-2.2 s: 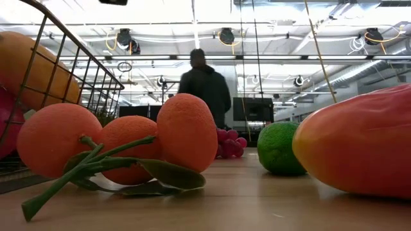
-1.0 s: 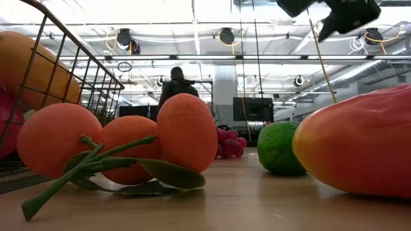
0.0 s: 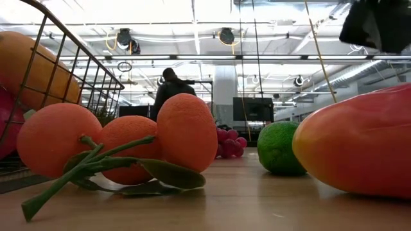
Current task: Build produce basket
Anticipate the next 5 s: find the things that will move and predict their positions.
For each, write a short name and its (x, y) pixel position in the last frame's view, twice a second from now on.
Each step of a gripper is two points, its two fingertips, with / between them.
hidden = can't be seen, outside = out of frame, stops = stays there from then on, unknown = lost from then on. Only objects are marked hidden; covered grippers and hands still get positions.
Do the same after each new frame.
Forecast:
red and yellow mango: (376, 141) (374, 141) (372, 141) (371, 126) (320, 25) hidden hidden hidden hidden hidden hidden
robot's right gripper: outside/(399, 26) outside/(402, 90) outside/(385, 124) outside/(394, 124) outside/(346, 31) outside outside outside outside outside outside

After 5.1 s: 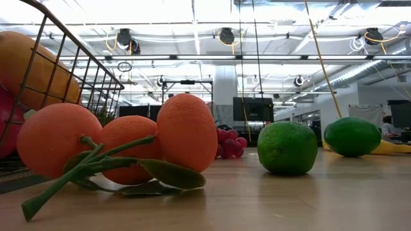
robot's left gripper: outside outside outside outside outside outside outside outside outside outside (189, 42)/(202, 27)
robot's right gripper: outside outside outside outside outside outside outside outside outside outside outside/(286, 8)

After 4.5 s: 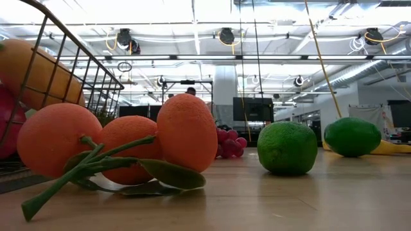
red and yellow mango: hidden hidden hidden hidden hidden hidden (239, 137) (242, 137) (232, 135) (215, 125) hidden
robot's left gripper: outside (189, 42)/(202, 27) (156, 21)/(163, 10) (157, 16)/(162, 8) (159, 20)/(165, 12) (160, 18)/(165, 9) (160, 17)/(166, 8) (160, 17)/(166, 8) (161, 16)/(166, 7) (162, 10)/(166, 0) outside
robot's right gripper: outside outside/(286, 8) (226, 41)/(239, 53) (209, 89)/(219, 96) (205, 110)/(208, 114) (212, 125)/(218, 132) (223, 106)/(224, 111) (261, 122)/(246, 125) (251, 142)/(238, 140) (227, 113)/(223, 114) outside

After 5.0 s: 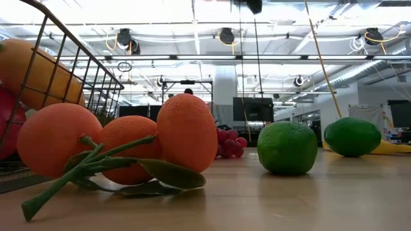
red and yellow mango: hidden hidden hidden hidden hidden (56, 42) (63, 59) (71, 76) (78, 107) (77, 110) (77, 112)
robot's left gripper: outside outside outside outside (136, 15)/outside (72, 64)/(81, 51) (72, 91)/(77, 82) (84, 96)/(90, 86) (119, 64)/(132, 43) (149, 26)/outside (157, 20)/outside
robot's right gripper: outside outside outside outside outside outside outside outside outside/(284, 7) (309, 28)/(317, 43) (390, 53)/(393, 74)

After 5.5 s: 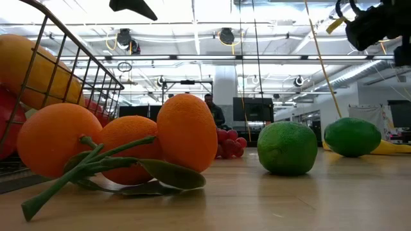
small red bumpy fruit: hidden hidden hidden hidden hidden hidden (391, 5) (341, 5) (291, 5) (270, 7) (267, 11)
robot's left gripper: (157, 20)/outside (157, 20)/outside (158, 20)/outside (157, 19)/outside (157, 19)/outside (157, 19)/outside (171, 9)/outside outside outside outside (246, 16)/outside
robot's right gripper: outside outside outside outside outside outside outside outside outside/(270, 16) outside/(268, 22) (268, 0)/(267, 29)

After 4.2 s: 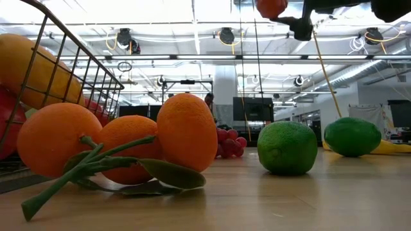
small red bumpy fruit: (271, 4) (269, 9) (266, 13) (264, 16) (260, 9) hidden hidden hidden hidden hidden hidden
robot's left gripper: outside (246, 6)/outside (249, 22)/(268, 1) (255, 22)/(269, 4) (256, 18)/(268, 3) outside outside outside outside outside outside
robot's right gripper: outside/(270, 19) outside/(267, 27) (268, 1)/(267, 30) (266, 2)/(265, 31) outside/(266, 30) outside/(277, 13) stops

